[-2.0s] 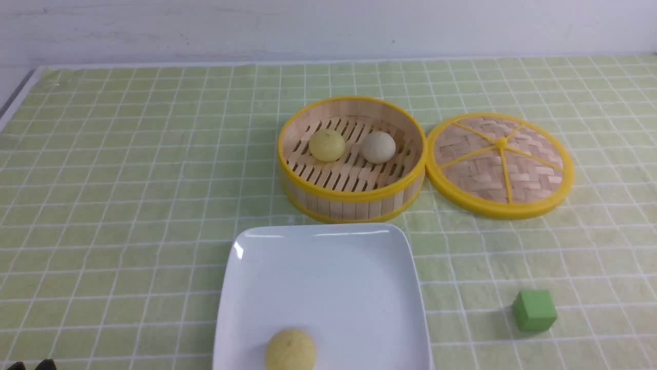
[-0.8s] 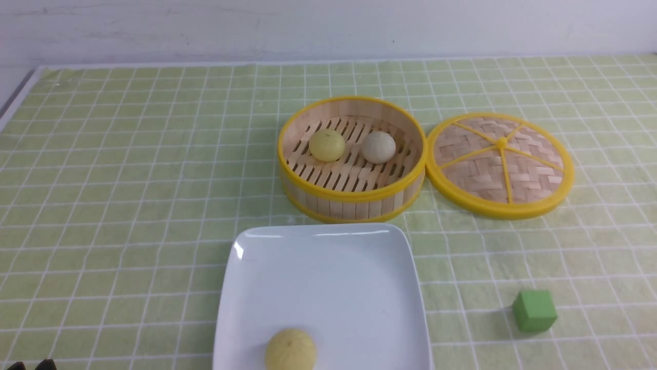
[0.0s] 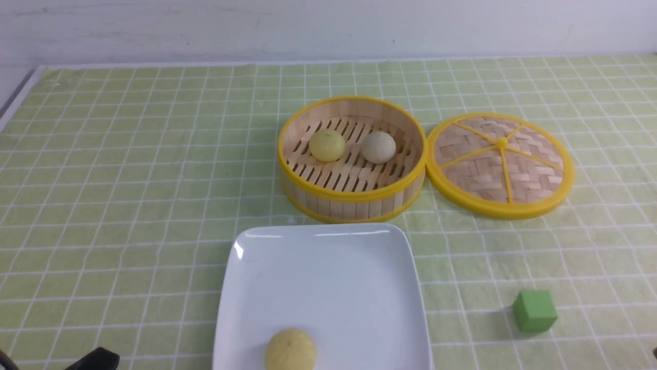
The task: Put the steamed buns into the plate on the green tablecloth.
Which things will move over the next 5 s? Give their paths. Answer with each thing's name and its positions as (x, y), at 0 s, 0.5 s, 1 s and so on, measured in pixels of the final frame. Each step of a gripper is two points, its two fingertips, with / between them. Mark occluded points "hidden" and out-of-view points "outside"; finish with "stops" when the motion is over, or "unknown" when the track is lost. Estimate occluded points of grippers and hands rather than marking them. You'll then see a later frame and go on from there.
white steamed bun: (378, 147) (378, 147) (378, 147) (378, 147) (377, 149) (375, 181) (371, 301) (366, 322) stops
robot's left gripper: outside/(104, 358) (62, 316)/(63, 315) outside outside outside outside outside outside/(113, 368) (116, 322)/(124, 318) (267, 173)/(269, 172) (306, 123)/(335, 121)
robot's right gripper: outside outside (569, 344)/(571, 344) (435, 215)/(450, 210) (372, 143)/(397, 135) (378, 135)/(380, 135) (365, 312)/(370, 308) (365, 244)/(393, 224) (546, 259)/(547, 259) outside (587, 361)/(588, 360)

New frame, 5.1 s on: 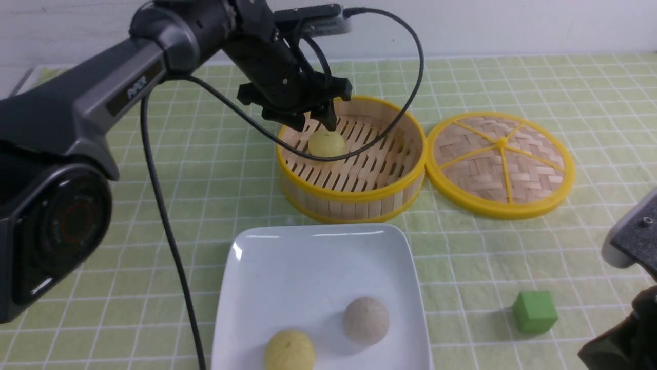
yellow steamed bun: (326, 145) (327, 146) (305, 54) (299, 145) (293, 235) (289, 288) stops
robot's left gripper: (307, 125)/(335, 125) (321, 145)/(329, 145) (300, 46)/(302, 46) (270, 232)/(272, 233) (278, 293)/(301, 294) (271, 285)/(308, 283) (284, 279)/(285, 279) (280, 279)/(288, 278) (270, 257)/(305, 255) (239, 197)/(255, 200) (139, 228)/(140, 228)
robot's right gripper: (587, 361)/(588, 360) (581, 358)/(582, 356) (577, 362)/(579, 360) (572, 362)/(575, 358) (619, 357)/(624, 352) outside (652, 319)/(652, 319) (651, 320)/(652, 319) outside outside outside

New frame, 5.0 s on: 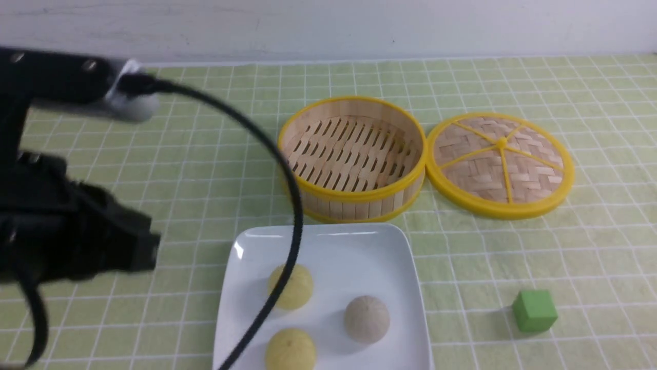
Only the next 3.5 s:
robot's left gripper: (139, 228)/(140, 228) (145, 264)/(145, 264) (153, 299)/(154, 299) (77, 328)/(79, 328) outside outside outside outside

